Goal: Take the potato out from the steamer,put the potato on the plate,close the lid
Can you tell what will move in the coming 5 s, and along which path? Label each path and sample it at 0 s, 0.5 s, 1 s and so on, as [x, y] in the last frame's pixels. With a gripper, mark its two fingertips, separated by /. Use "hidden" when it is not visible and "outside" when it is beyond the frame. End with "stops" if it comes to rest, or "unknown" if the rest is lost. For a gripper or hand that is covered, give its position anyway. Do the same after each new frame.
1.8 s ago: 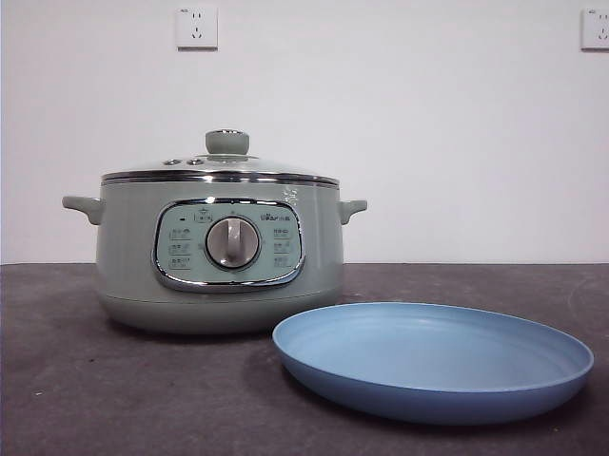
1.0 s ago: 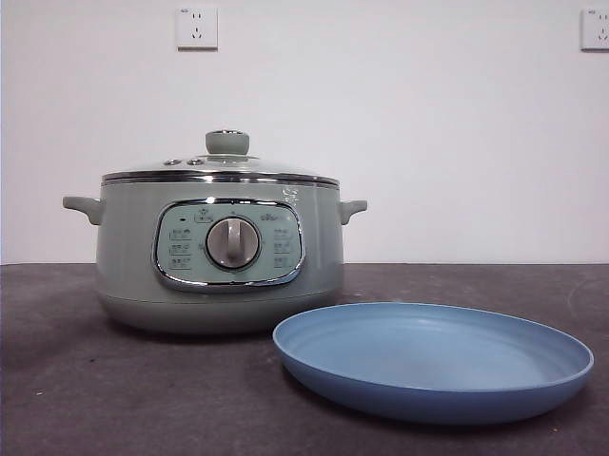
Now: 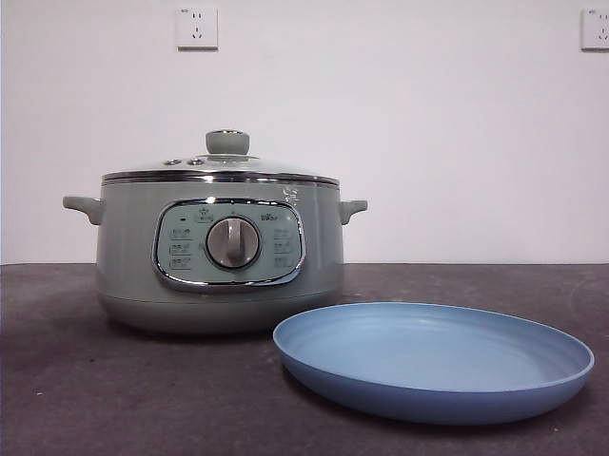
glass steamer lid: [221, 163] [221, 163] [221, 163] [221, 163] [221, 163] [221, 163] [221, 163] [221, 163] [217, 154] [191, 92] [133, 16]
left gripper: outside outside outside outside outside [208, 144]/[262, 129] [211, 154]/[262, 147] [216, 152]/[254, 150] [212, 139]/[250, 136] [184, 66]/[225, 61] outside
right gripper: outside outside outside outside outside outside outside outside outside [504, 0]/[541, 4] [391, 0]/[440, 34]

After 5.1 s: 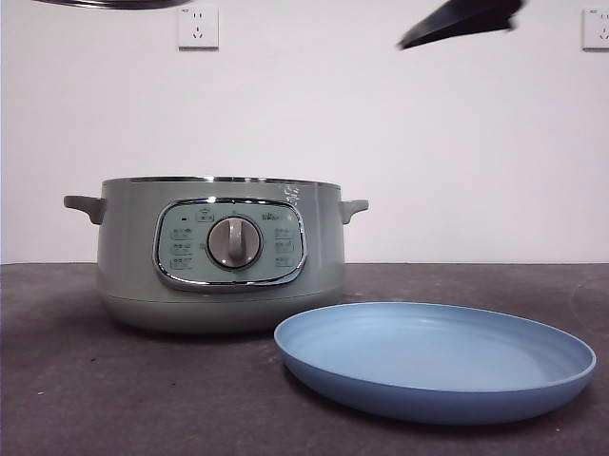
glass steamer lid: [116, 0] hidden hidden hidden hidden hidden hidden [116, 5] [172, 72] [207, 142] [222, 160]
orange-brown potato: hidden hidden hidden hidden [283, 27] [410, 23] [438, 249] [447, 330] [449, 328] stops
left gripper: outside outside outside outside outside outside outside outside [175, 57]/[220, 55] [201, 120]/[240, 118] [215, 144]/[253, 140]
right gripper: [344, 0]/[399, 47] [220, 73]/[292, 116] [187, 199]/[272, 219] [203, 228]/[256, 237] [257, 19]/[306, 17] [386, 4]/[433, 4] [399, 229]/[455, 221] [399, 314]/[469, 302] [387, 190]/[482, 202] [479, 24]/[562, 38] [502, 0]/[582, 14]

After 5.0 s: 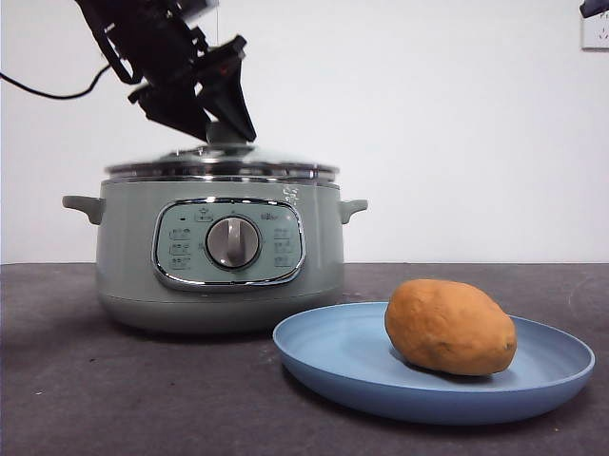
left gripper: [215, 143]/[253, 140] [215, 152]/[253, 150] [214, 150]/[253, 148] [198, 112]/[251, 96] [120, 20]/[177, 14] outside outside outside outside outside outside
right gripper: [502, 0]/[582, 14] [502, 0]/[582, 14] [502, 0]/[582, 14] [504, 0]/[584, 19] [492, 0]/[549, 28] [502, 0]/[540, 40] [504, 0]/[520, 18] stops

